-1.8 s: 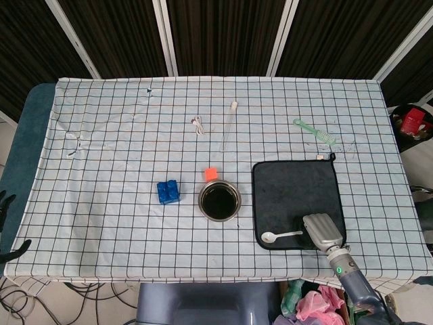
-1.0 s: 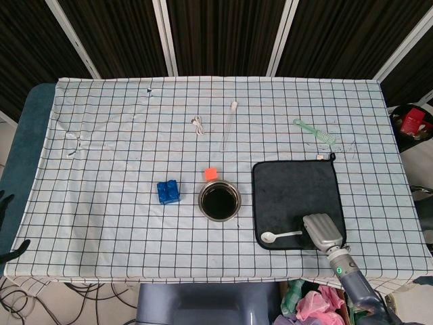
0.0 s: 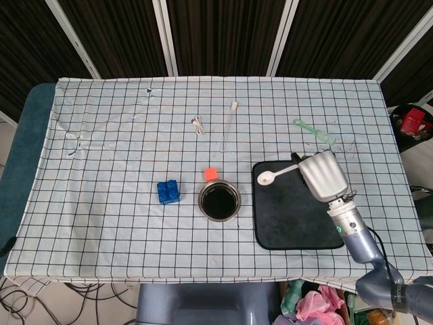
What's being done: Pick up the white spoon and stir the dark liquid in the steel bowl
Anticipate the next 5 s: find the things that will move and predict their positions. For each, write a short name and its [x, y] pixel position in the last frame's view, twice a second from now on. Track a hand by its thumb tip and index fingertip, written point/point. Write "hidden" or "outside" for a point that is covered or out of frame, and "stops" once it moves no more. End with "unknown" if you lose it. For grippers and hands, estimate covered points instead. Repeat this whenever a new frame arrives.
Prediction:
white spoon: [277, 173] [248, 181] [239, 194] [231, 199] [223, 202] [220, 198] [217, 198] [222, 195] [228, 192] [234, 196] [227, 205]
left robot hand: [15, 238]/[0, 196] [15, 232]/[0, 192] [11, 231]/[0, 192] stops
right robot hand: [300, 169]/[296, 161] [256, 178]/[254, 171] [247, 191]/[244, 186] [239, 196]/[235, 191] [229, 199]/[225, 195] [226, 196]/[223, 192] [223, 197]/[219, 193] [227, 193]/[224, 189] [233, 191]/[230, 187] [240, 195]/[236, 191] [233, 203]/[229, 200]

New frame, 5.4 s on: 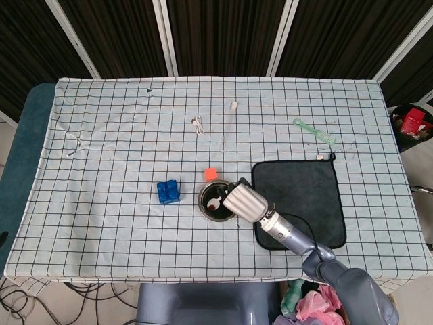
white spoon: [220, 199] [226, 192] [233, 194] [234, 199] [227, 203] [220, 200] [221, 195] [228, 191] [234, 196] [231, 202] [223, 202]
right robot hand: [225, 197]/[221, 194] [231, 191]/[227, 187] [238, 193]/[234, 189] [240, 198]/[236, 194] [233, 201]/[229, 197] [226, 197]/[222, 194] [227, 192]/[223, 189] [233, 190]/[230, 186] [239, 195]/[236, 191] [236, 201]/[232, 198] [228, 201]/[224, 198]

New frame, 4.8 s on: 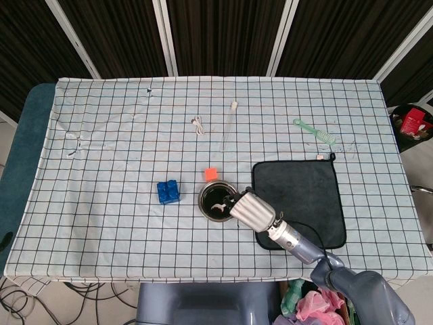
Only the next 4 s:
white spoon: [225, 204] [219, 197] [228, 192] [230, 201] [225, 204] [223, 196] stops
left robot hand: [12, 233]/[0, 193] [10, 233]/[0, 193] [12, 232]/[0, 193] [12, 232]/[0, 193] [12, 232]/[0, 193] [12, 232]/[0, 193] [12, 232]/[0, 193] [14, 233]/[0, 193] [21, 236]/[1, 192]
right robot hand: [231, 204]/[227, 202] [225, 196]/[221, 193] [233, 191]/[229, 188] [236, 200]/[232, 196] [230, 202]/[226, 199] [229, 194]/[225, 190] [232, 193]/[224, 183] [255, 187]/[240, 161] [313, 175]/[306, 141]

